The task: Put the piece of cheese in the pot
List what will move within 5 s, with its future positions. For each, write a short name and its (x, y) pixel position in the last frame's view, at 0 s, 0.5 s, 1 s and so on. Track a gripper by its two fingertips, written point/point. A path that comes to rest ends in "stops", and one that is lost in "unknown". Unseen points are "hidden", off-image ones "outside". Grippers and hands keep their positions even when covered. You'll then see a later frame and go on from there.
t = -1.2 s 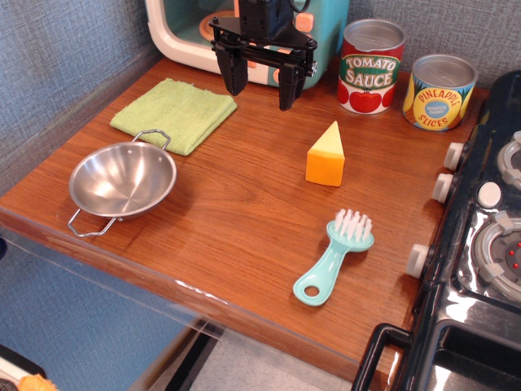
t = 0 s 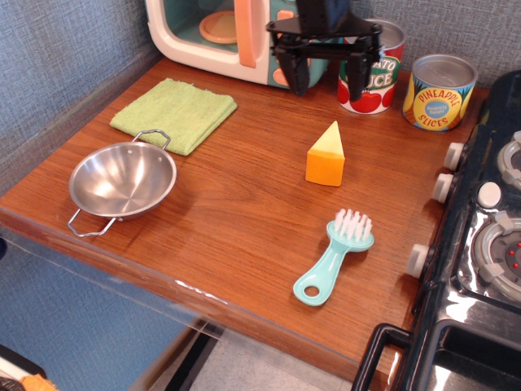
yellow cheese wedge: (326, 156) (326, 156) (334, 156) (339, 156) (315, 126) (210, 93) (148, 123) (115, 160) (119, 185) stops
black robot gripper: (300, 94)/(356, 100) (306, 129)/(363, 136) (315, 158)/(365, 167) (320, 164)/(360, 173) (299, 131)/(335, 142) (195, 96)/(232, 110) (134, 125)/(170, 139) (102, 157)/(139, 172) (107, 163)/(155, 179) (115, 139)/(166, 155) (121, 131)/(169, 147)

